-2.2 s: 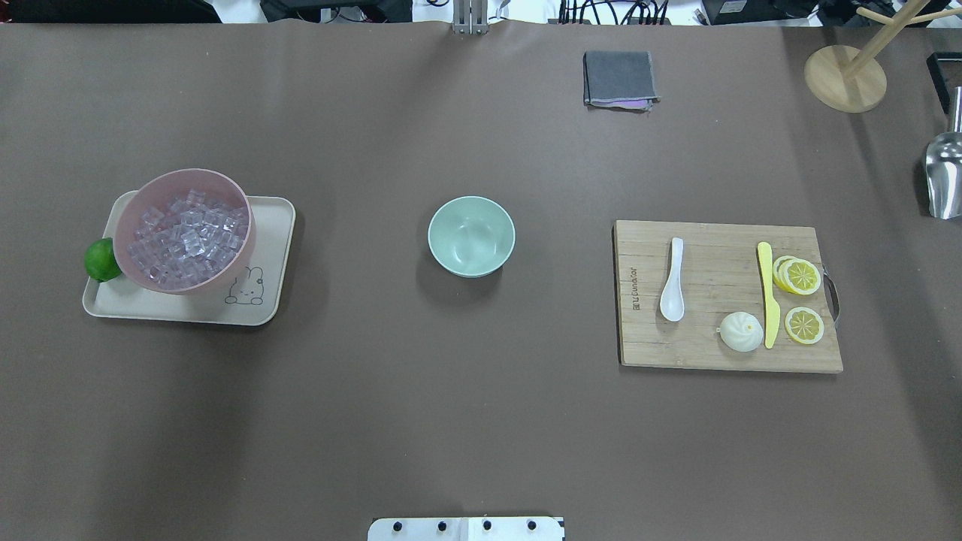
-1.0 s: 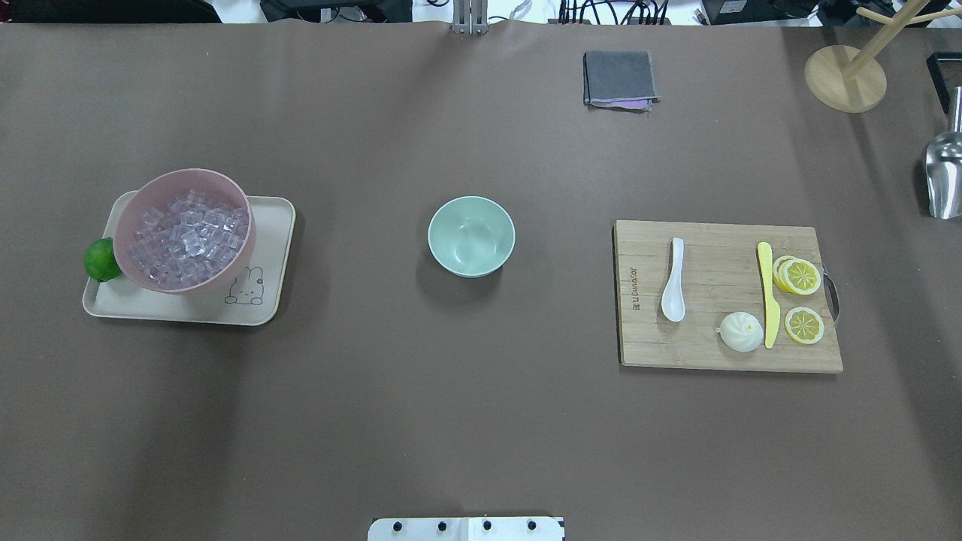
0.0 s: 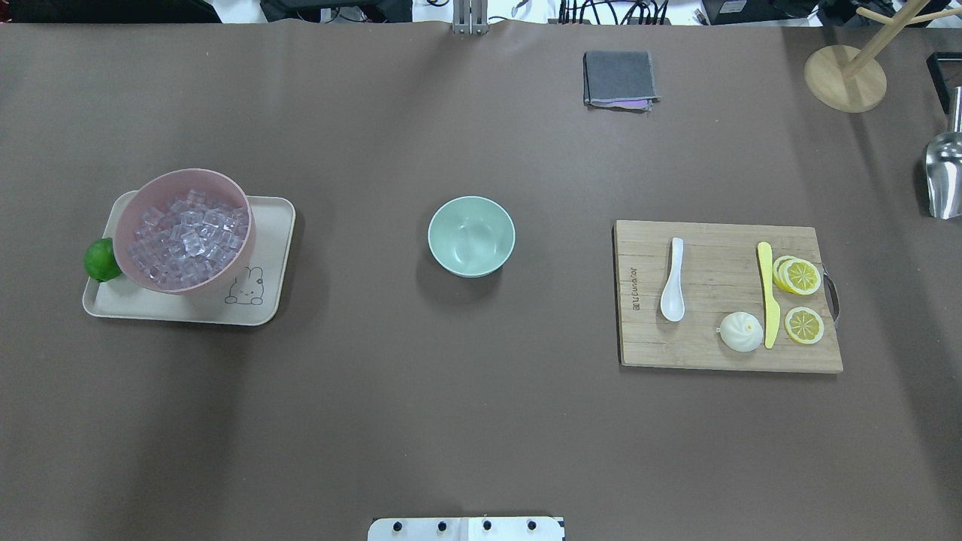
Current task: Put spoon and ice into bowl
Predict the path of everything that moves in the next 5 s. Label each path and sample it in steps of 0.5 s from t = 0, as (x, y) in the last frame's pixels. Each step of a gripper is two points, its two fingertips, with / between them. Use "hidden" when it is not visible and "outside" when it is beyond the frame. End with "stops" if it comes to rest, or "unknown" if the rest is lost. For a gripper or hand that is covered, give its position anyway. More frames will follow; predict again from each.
white ceramic spoon: (673, 281) (673, 281) (673, 281) (673, 281) (673, 281) (673, 281) (673, 281) (673, 281) (679, 286) (663, 275) (632, 257)
robot's left gripper: outside outside outside outside outside/(57, 167) (101, 220)/(157, 197) (132, 230)/(185, 210) (137, 231)/(189, 210) (141, 229)/(194, 208) (141, 226)/(194, 206) (148, 232)/(200, 212)
robot's right gripper: outside outside outside (944, 204)/outside (787, 227)/(841, 226) (699, 263)/(748, 264) (659, 277)/(706, 280) (657, 266)/(695, 269) (672, 266)/(688, 267) (670, 259)/(678, 260) (631, 232)/(640, 234)

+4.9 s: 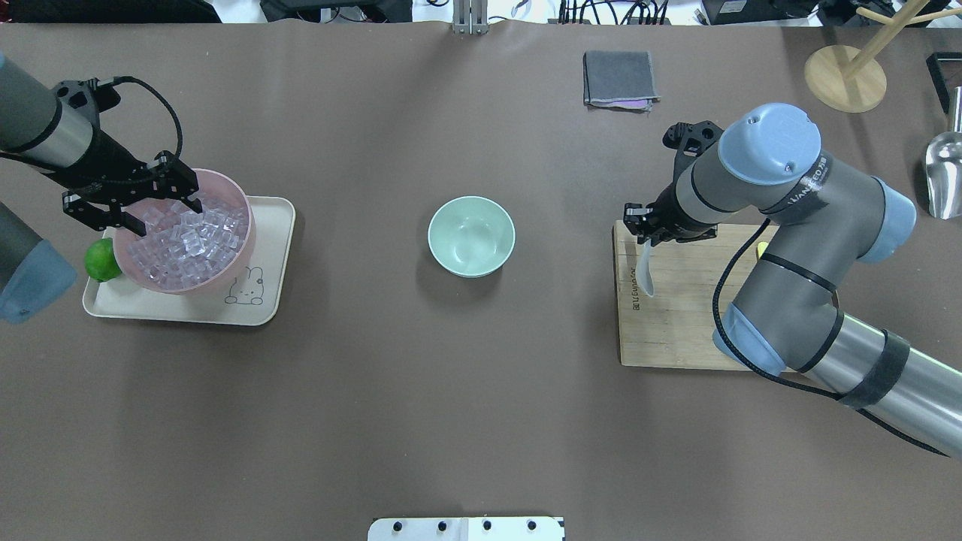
white ceramic spoon: (645, 261) (567, 236) (499, 226) (478, 221) stops
clear ice cube: (195, 242) (195, 242) (195, 242) (195, 242) (199, 245) (210, 241) stops
robot's left gripper: (146, 230)/(198, 210) (160, 244)/(206, 227) (169, 250)/(209, 236) (177, 252)/(210, 242) (193, 248)/(207, 243) (210, 239)/(212, 238) (219, 232)/(221, 231) (200, 242)/(234, 232) (199, 248)/(232, 239) (204, 250)/(234, 242) (209, 243)/(223, 240)
robot's right gripper: (640, 237)/(649, 239) (569, 211)/(577, 213) (505, 203)/(514, 206) (486, 195)/(494, 199) (474, 190)/(501, 203) (470, 171)/(522, 195) (518, 165)/(571, 190) (530, 167)/(583, 192) (569, 167)/(622, 193) (583, 163)/(636, 190) (601, 169)/(656, 196)

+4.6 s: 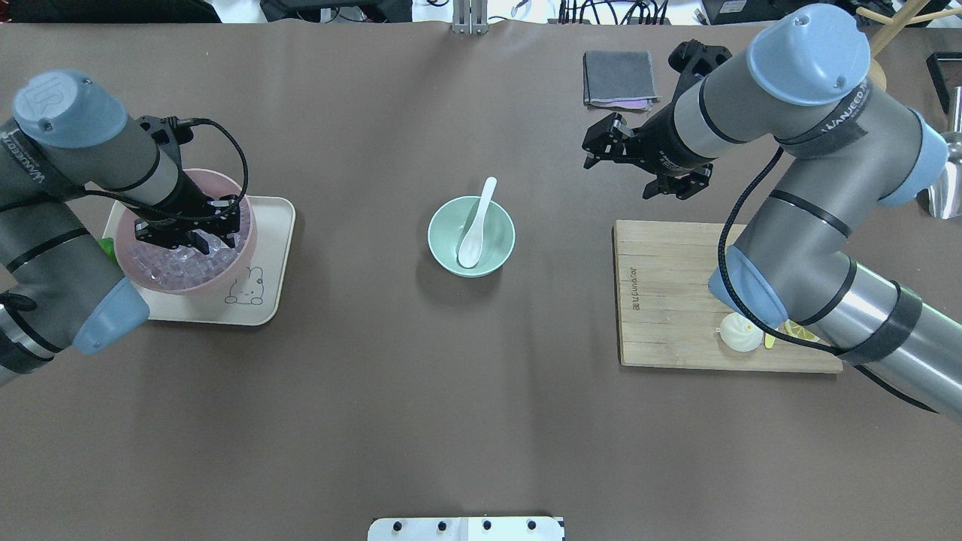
clear ice cube: (218, 245) (216, 241) (244, 218) (319, 201) (404, 210) (456, 229) (467, 234) stops
robot's left gripper: (206, 250)/(232, 243) (208, 240)/(222, 236) (228, 224)/(243, 220) (309, 202)/(324, 197) (406, 215)/(420, 210) (438, 231)/(460, 225) (300, 204)/(358, 199) (89, 157)/(152, 172) outside outside outside
robot's right gripper: (589, 164)/(643, 191) (603, 171)/(658, 197) (623, 166)/(679, 192) (753, 165)/(812, 182) (894, 186)/(954, 194) (917, 194)/outside (919, 194)/outside (959, 189)/outside outside outside outside

